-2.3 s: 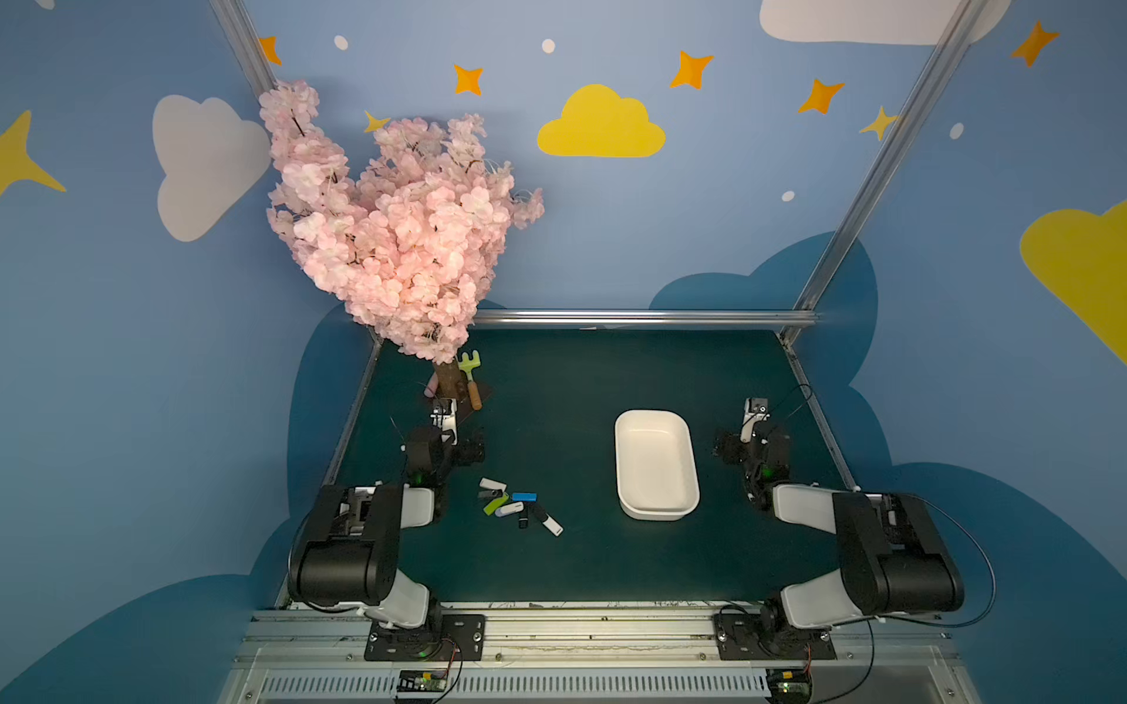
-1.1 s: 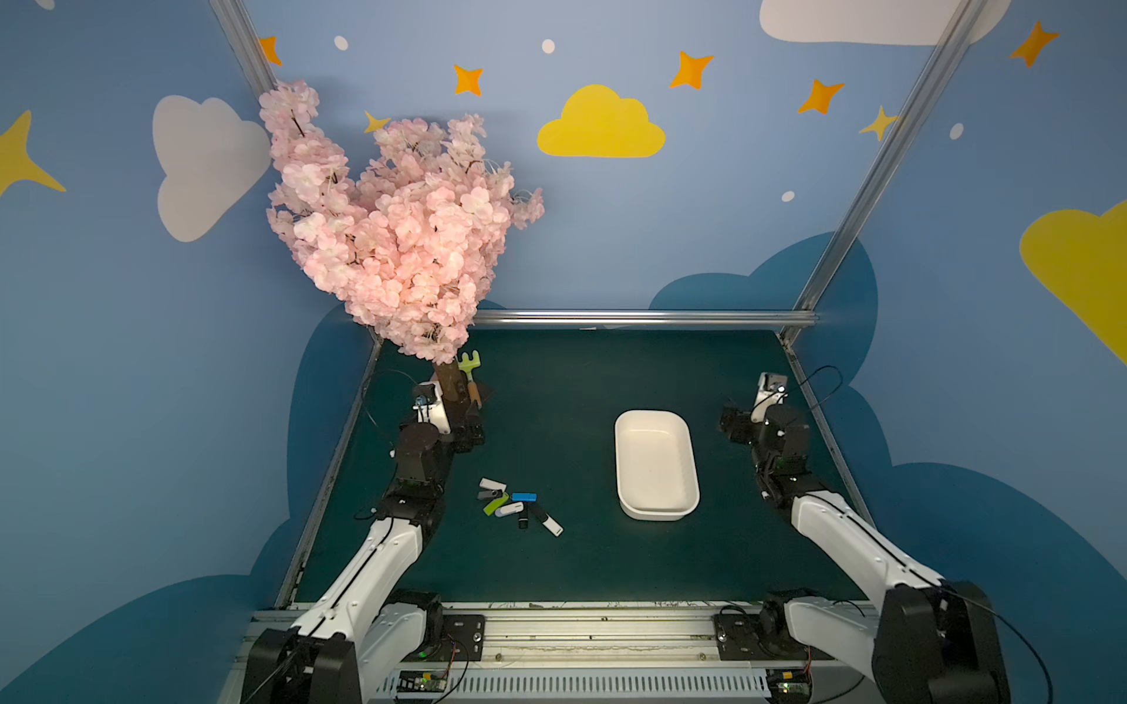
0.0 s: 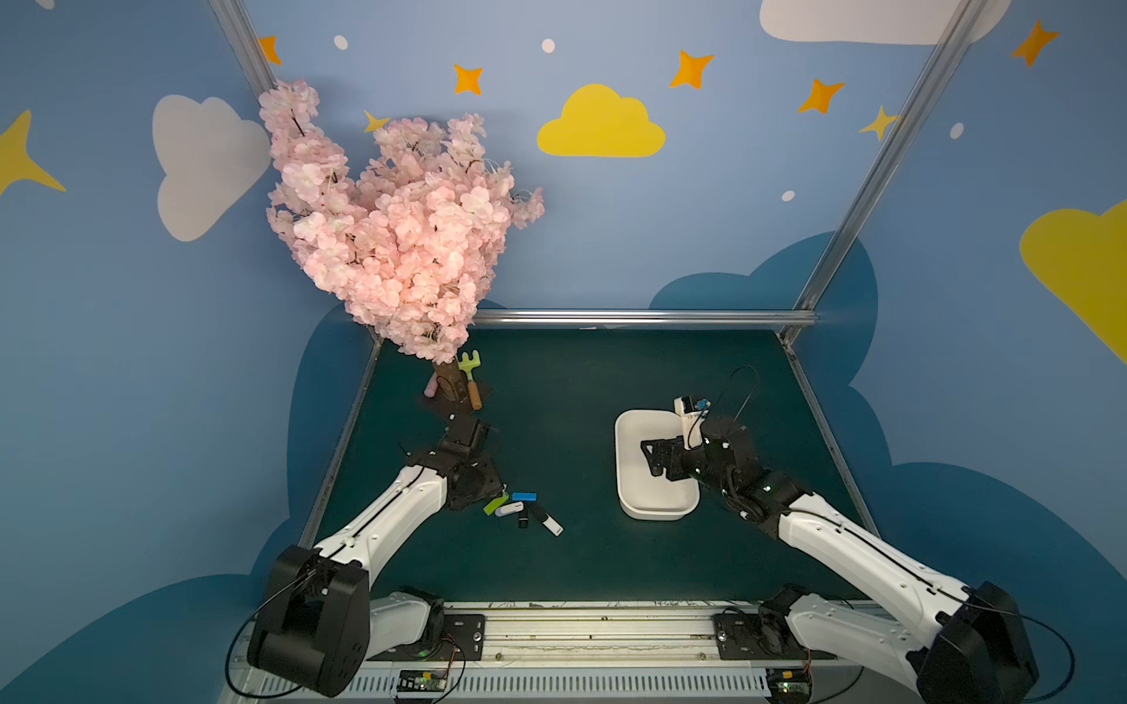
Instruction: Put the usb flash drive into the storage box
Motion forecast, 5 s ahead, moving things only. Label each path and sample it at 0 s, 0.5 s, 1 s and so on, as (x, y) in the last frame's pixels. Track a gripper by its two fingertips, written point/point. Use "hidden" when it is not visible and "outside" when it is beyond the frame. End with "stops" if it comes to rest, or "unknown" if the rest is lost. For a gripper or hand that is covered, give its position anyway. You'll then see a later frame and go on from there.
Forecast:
left gripper: (482, 493)/(497, 491) (514, 502)/(528, 499) (528, 512)/(542, 507) (530, 514)/(544, 509) (530, 512)/(543, 508) (530, 510)/(542, 507) (528, 509)/(537, 505) (528, 509)/(537, 505) (553, 482)/(562, 479) (630, 454)/(639, 451) (634, 451)/(642, 448)
right gripper: (646, 465)/(659, 461) (649, 462)/(661, 458) (650, 461)/(662, 458) (650, 461)/(662, 458) (649, 463)/(661, 459) (648, 465)/(660, 461) (648, 465)/(660, 461) (646, 465)/(659, 461) (662, 458)/(674, 454) (694, 463)/(706, 459) (695, 463)/(707, 459)

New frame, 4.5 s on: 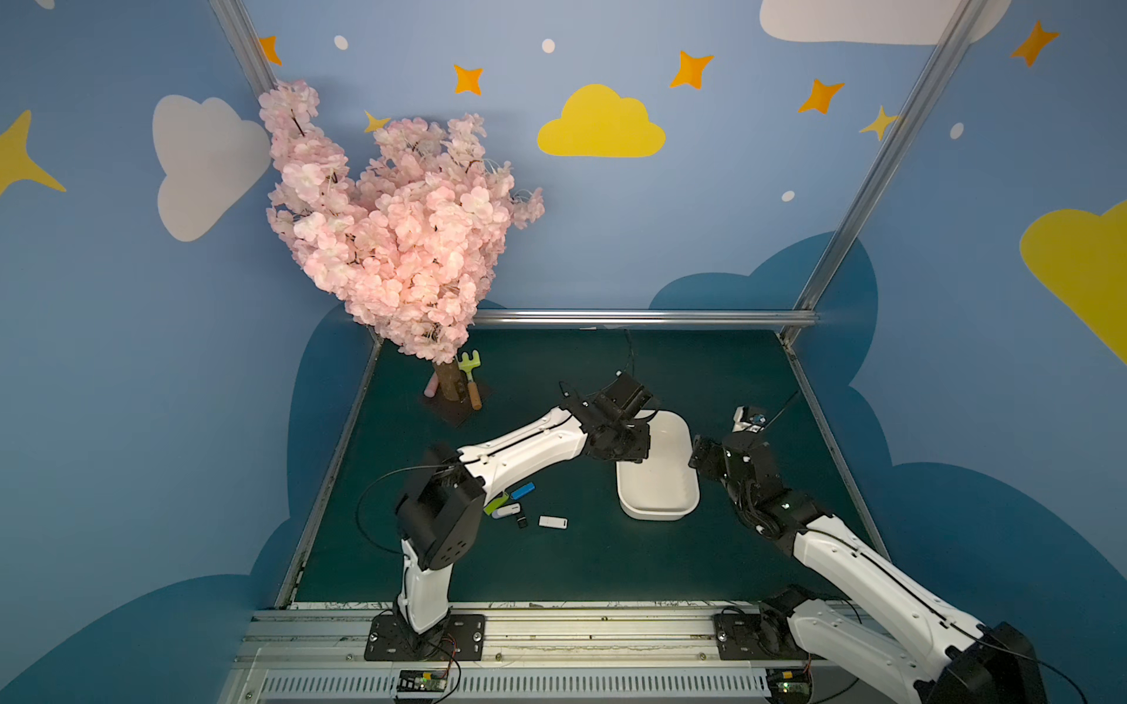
left gripper: (630, 454)/(639, 451) (634, 451)/(642, 448) (632, 448)/(642, 446) (624, 445)/(635, 444) (623, 442)/(637, 440) (498, 463)/(512, 461) (463, 498)/(477, 496) stops
right gripper: (694, 463)/(706, 459) (695, 463)/(707, 459) (695, 463)/(707, 459) (694, 463)/(706, 459) (694, 463)/(706, 459) (637, 449)/(648, 440) (562, 517)/(567, 505) (557, 525)/(561, 512) (555, 528)/(558, 517) (557, 511)/(561, 502) (606, 468)/(614, 463)

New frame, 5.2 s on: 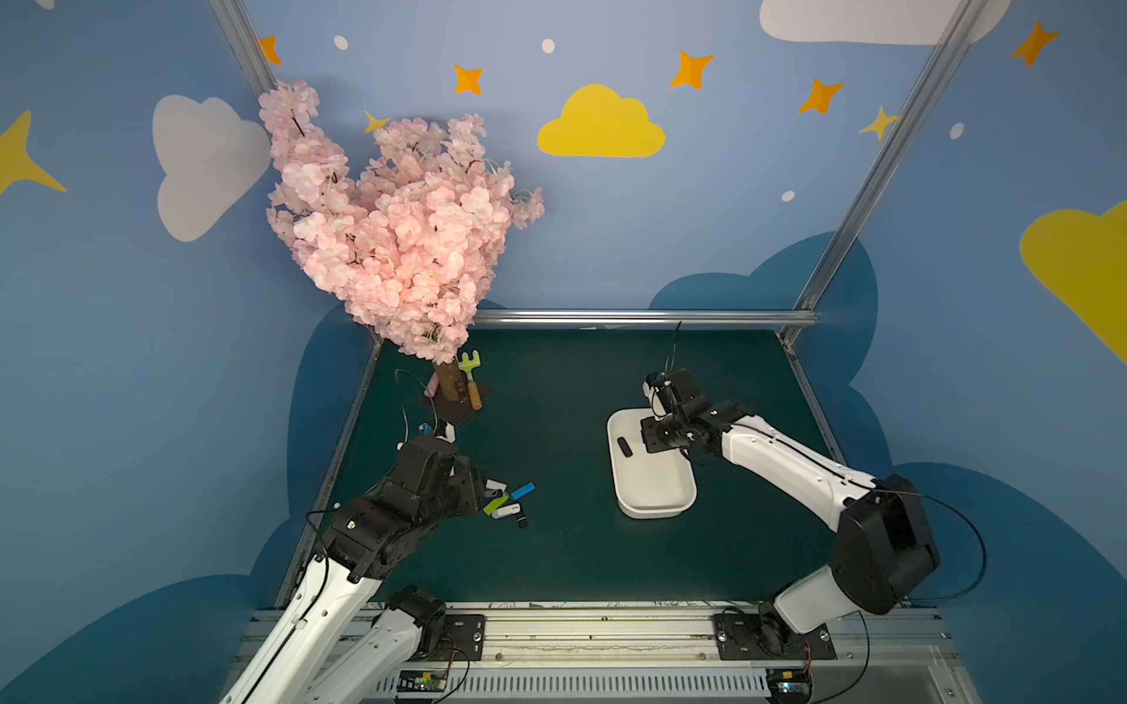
left gripper: (465, 502)/(479, 500) (465, 502)/(479, 500) (466, 501)/(480, 499) (471, 499)/(485, 497) (496, 507)/(510, 506) (509, 510)/(523, 509) (514, 517)/(528, 515) (514, 519)/(528, 517) (514, 516)/(527, 514) (519, 514)/(528, 512) (544, 496)/(553, 495)

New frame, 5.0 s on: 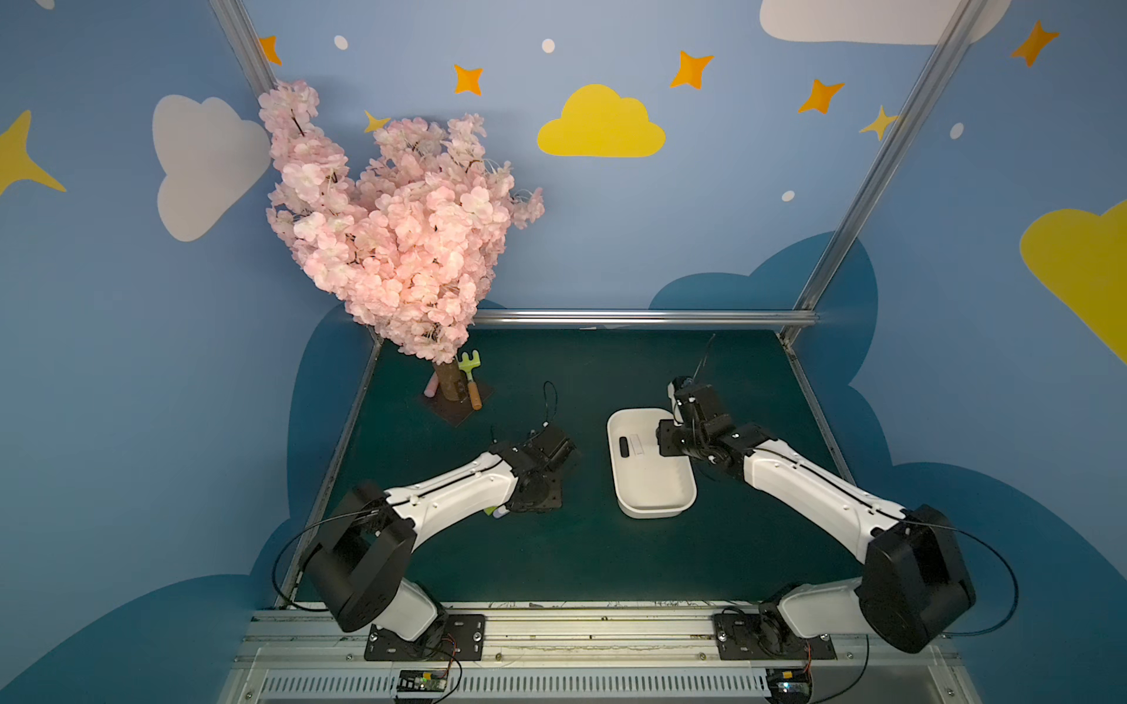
left gripper: (539, 500)/(548, 498) (611, 452)/(620, 450) (644, 446)/(654, 444) (653, 444)/(663, 442) (646, 445)/(656, 443) (641, 443)/(656, 442) (617, 440)/(631, 438) (529, 456)/(543, 455) (458, 498)/(472, 496) (449, 503)/(463, 501) (449, 501)/(463, 499)
right gripper: (660, 445)/(674, 444) (701, 452)/(713, 451) (705, 454)/(717, 452) (705, 454)/(717, 452) (700, 449)/(712, 447) (697, 445)/(710, 444) (693, 445)/(705, 443) (657, 450)/(667, 445) (571, 469)/(574, 458) (533, 492)/(530, 480) (530, 493)/(526, 483)

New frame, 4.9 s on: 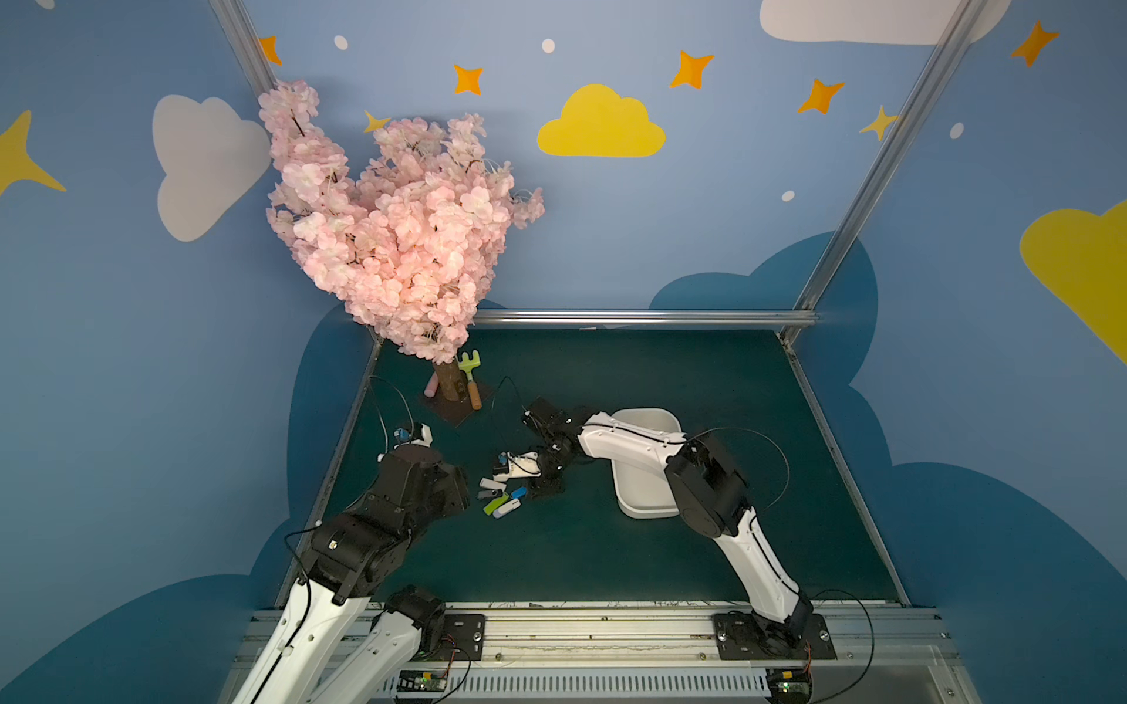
blue usb flash drive: (521, 491) (521, 491) (519, 490) (522, 487) (580, 424) hidden hidden (660, 442) (660, 444) (660, 445) hidden
left gripper: (449, 502)/(463, 500) (449, 500)/(463, 498) (449, 500)/(463, 498) (449, 500)/(463, 498) (449, 501)/(463, 499) (449, 500)/(463, 499) (449, 499)/(463, 497) (449, 498)/(463, 496) (450, 498)/(464, 496) (456, 496)/(470, 495) (477, 503)/(491, 502)
right gripper: (530, 493)/(527, 482) (529, 493)/(525, 484) (526, 493)/(522, 484) (529, 490)/(525, 481) (584, 431)/(587, 424) (636, 432)/(644, 429) (652, 444)/(661, 442) stops

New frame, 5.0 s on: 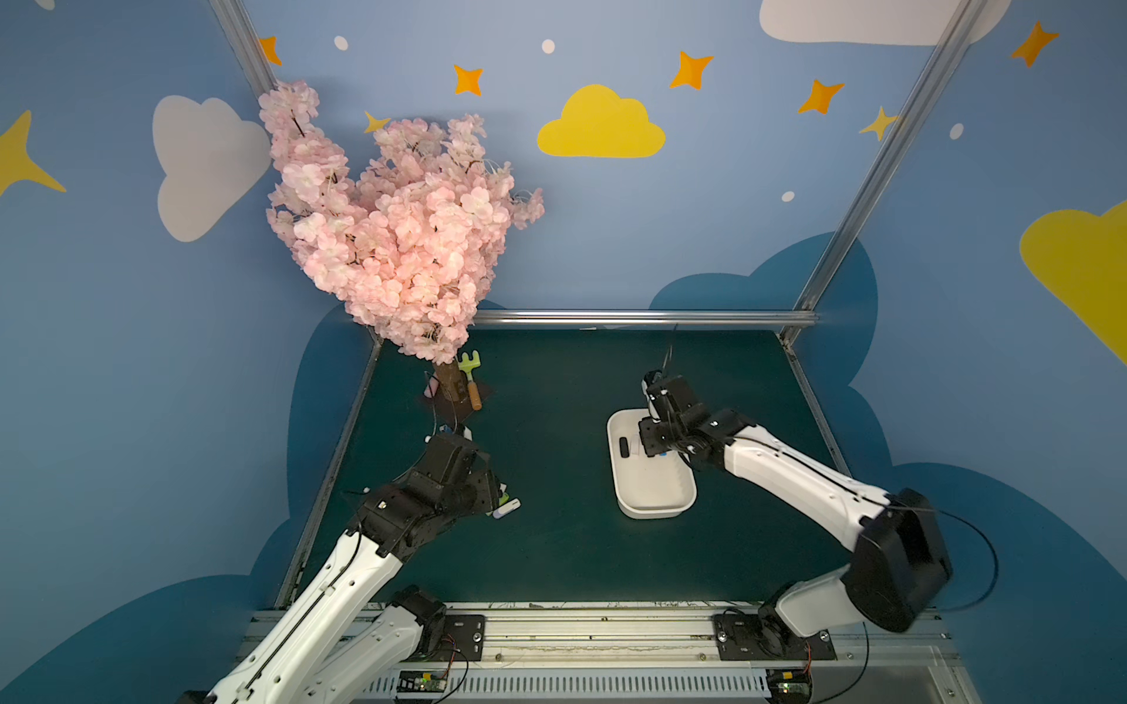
left gripper: (477, 503)/(491, 502) (497, 515)/(511, 513) (501, 508)/(515, 507) (503, 506)/(517, 506) (505, 506)/(519, 508) (509, 510)/(524, 511) (512, 509)/(526, 510) (514, 510)/(526, 510) (515, 511)/(525, 511) (520, 505)/(530, 505) (581, 466)/(591, 466)
right gripper: (646, 445)/(660, 444) (664, 450)/(677, 448) (663, 451)/(675, 449) (661, 450)/(673, 448) (660, 449)/(672, 447) (659, 450)/(671, 449) (659, 451)/(671, 449) (658, 451)/(670, 449) (657, 451)/(669, 449) (657, 451)/(669, 449) (677, 444)/(690, 442)

